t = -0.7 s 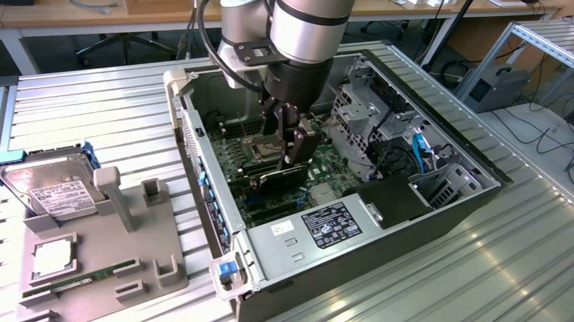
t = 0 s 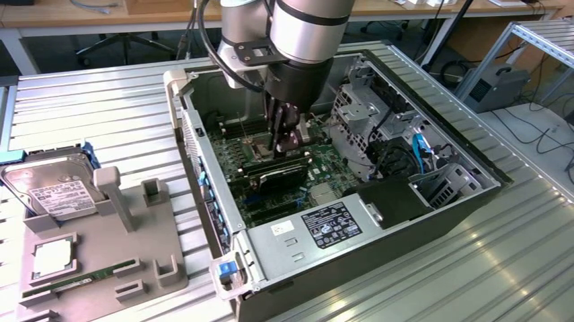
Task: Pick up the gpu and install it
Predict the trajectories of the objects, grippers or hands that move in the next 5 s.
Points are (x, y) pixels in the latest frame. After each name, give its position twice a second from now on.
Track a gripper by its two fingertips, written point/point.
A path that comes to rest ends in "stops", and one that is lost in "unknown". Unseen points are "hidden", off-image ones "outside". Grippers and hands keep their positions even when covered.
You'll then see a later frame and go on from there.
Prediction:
gripper: (274, 144)/(279, 154) (276, 149)/(276, 149) (276, 149)/(276, 149) (276, 149)/(276, 149) (276, 149)/(276, 149) (276, 152)/(276, 153) (275, 157)/(275, 157) (276, 158)/(276, 158) (275, 162)/(275, 162) stops

